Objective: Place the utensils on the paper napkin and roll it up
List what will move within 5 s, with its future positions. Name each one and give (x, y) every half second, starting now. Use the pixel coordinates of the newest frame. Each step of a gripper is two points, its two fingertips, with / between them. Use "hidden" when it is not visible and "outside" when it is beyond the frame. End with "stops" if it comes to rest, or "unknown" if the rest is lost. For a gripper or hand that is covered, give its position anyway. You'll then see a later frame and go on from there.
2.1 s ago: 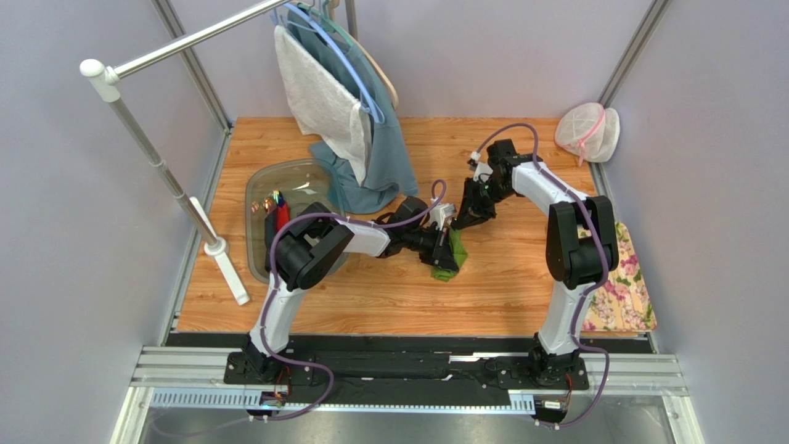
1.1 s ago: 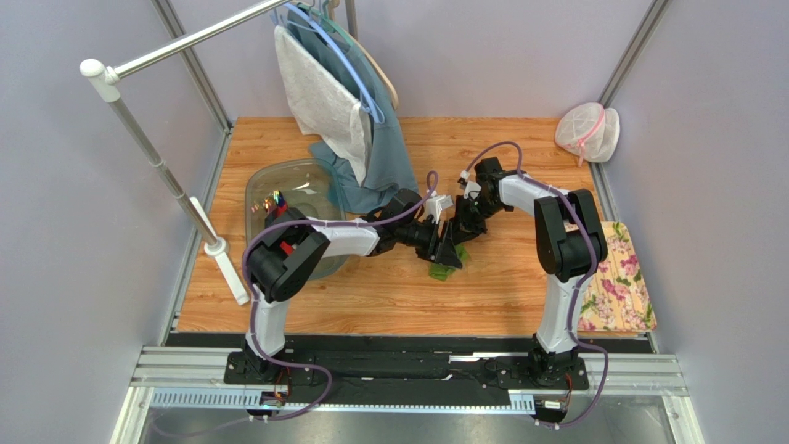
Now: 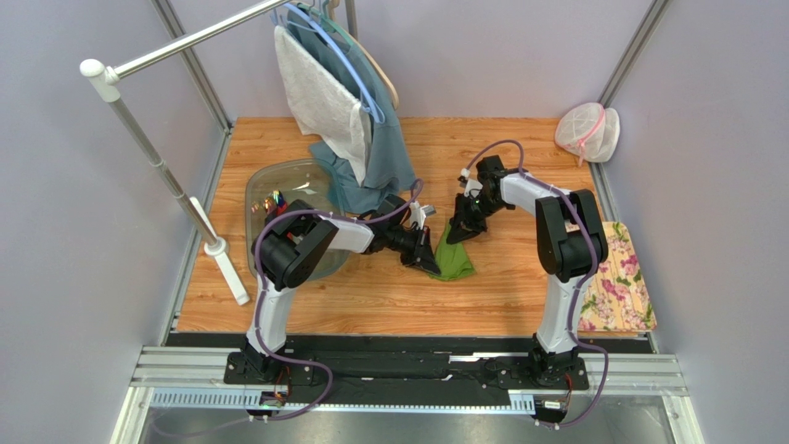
robot's left gripper: (440, 274)/(440, 274) (440, 274)/(440, 274) (440, 272)/(441, 272) (444, 265)/(445, 265) (443, 269)/(443, 269) (443, 269)/(443, 269) (443, 269)/(443, 269) (443, 269)/(443, 269) (443, 268)/(443, 268) (430, 254)/(445, 253) (416, 236)/(433, 242)
robot's right gripper: (449, 240)/(451, 241) (444, 238)/(446, 239) (451, 254)/(452, 255) (451, 254)/(452, 255) (452, 253)/(455, 254) (461, 273)/(464, 274) (459, 239)/(473, 244) (454, 241)/(463, 246) (454, 242)/(454, 242) (452, 231)/(452, 231) (451, 224)/(451, 224)

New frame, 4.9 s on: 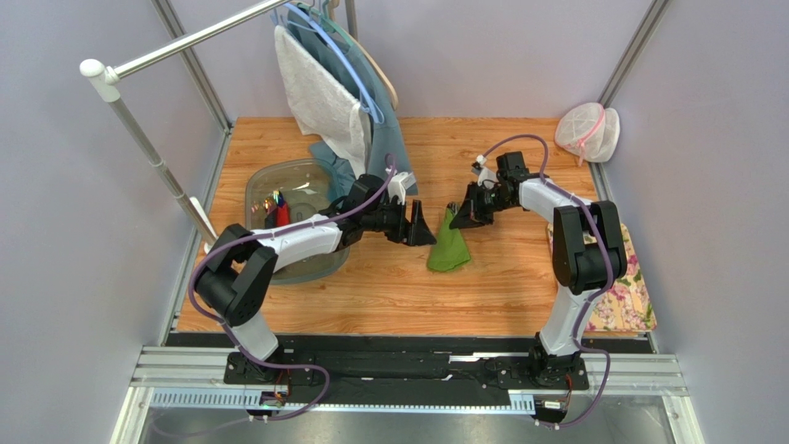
green napkin wrapped around utensils: (449, 243) (451, 233) (445, 222) (435, 240) (432, 240) (432, 239) (422, 221) (418, 222) (414, 229) (413, 228) (415, 216)
robot's left gripper: (420, 236)/(436, 241) (409, 214)/(425, 228) (398, 199)/(410, 229) (405, 210)/(410, 238) (426, 222)/(427, 238) (428, 229)/(428, 229) (415, 209)/(415, 209) (413, 212)/(413, 212) (416, 230)/(416, 230) (422, 233)/(422, 233) (429, 226)/(429, 226)
robot's right gripper: (451, 226)/(451, 226) (451, 214)/(451, 214) (441, 200)/(441, 200) (426, 224)/(426, 224) (423, 225)/(423, 225) (422, 224)/(424, 218) (440, 238)/(454, 210) (452, 237)/(453, 234) (443, 233)/(443, 233) (420, 223)/(420, 223) (401, 229)/(401, 229)

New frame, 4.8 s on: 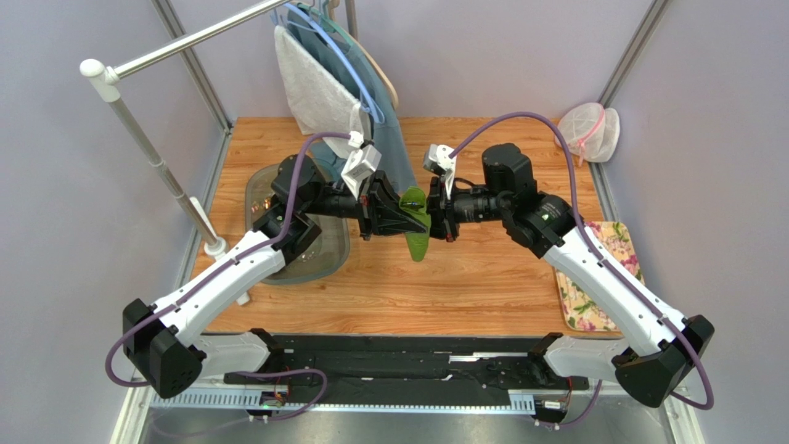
green napkin wrapped around utensils: (415, 223) (415, 201) (414, 181) (415, 176) (415, 177) (415, 178) (416, 172) (417, 167) (410, 168) stops
robot's left gripper: (428, 227)/(428, 227) (427, 210)/(427, 210) (409, 172)/(409, 172) (417, 166)/(417, 166) (425, 171)/(425, 171) (426, 177)/(426, 177) (410, 158)/(417, 172) (408, 165)/(415, 179) (414, 173)/(415, 176) (410, 168)/(410, 168) (410, 170)/(410, 170)
robot's right gripper: (403, 229)/(403, 229) (411, 219)/(412, 216) (454, 191)/(478, 180) (419, 199)/(441, 181) (411, 204)/(419, 193) (410, 204)/(410, 203) (410, 197)/(410, 196) (408, 193)/(409, 192) (402, 195)/(403, 195) (396, 203)/(405, 189) (398, 202)/(399, 199)

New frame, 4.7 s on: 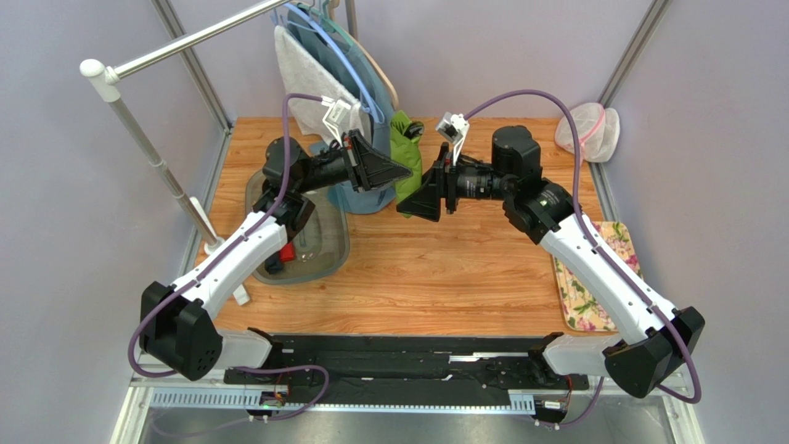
green napkin wrapped around utensils: (407, 163) (407, 163) (407, 164) (404, 169) (378, 183) (326, 201) (316, 212) (319, 211) (319, 212) (318, 214) (320, 222)
robot's left gripper: (410, 169)/(410, 169) (409, 169)/(409, 169) (408, 169)/(409, 171) (410, 173)/(410, 173) (388, 186)/(388, 186) (327, 200)/(327, 200) (318, 213)/(318, 213) (322, 209)/(323, 209) (323, 212)/(323, 211) (321, 214)/(323, 212) (319, 224)/(326, 217)
robot's right gripper: (396, 207)/(404, 193) (399, 199)/(399, 198) (400, 199)/(400, 198) (399, 200)/(400, 200) (389, 216)/(404, 196) (401, 217)/(420, 196) (407, 217)/(427, 197) (417, 211)/(438, 194) (419, 207)/(441, 191) stops

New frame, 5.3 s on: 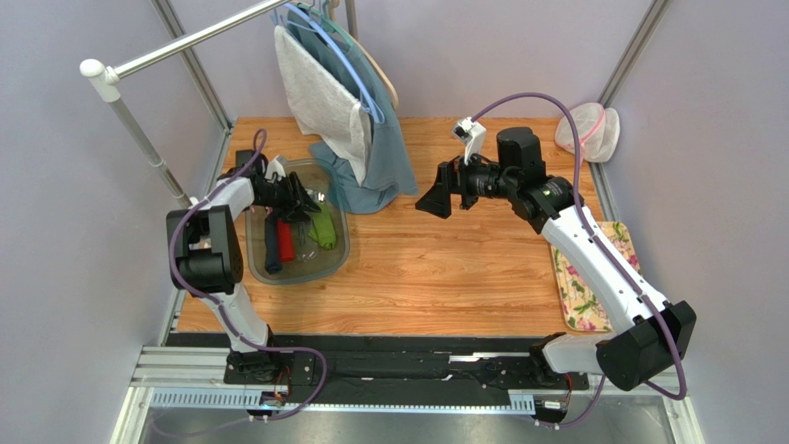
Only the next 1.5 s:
robot's left gripper: (310, 218)/(320, 210) (324, 224)/(328, 221) (319, 242)/(324, 238) (315, 239)/(323, 235)

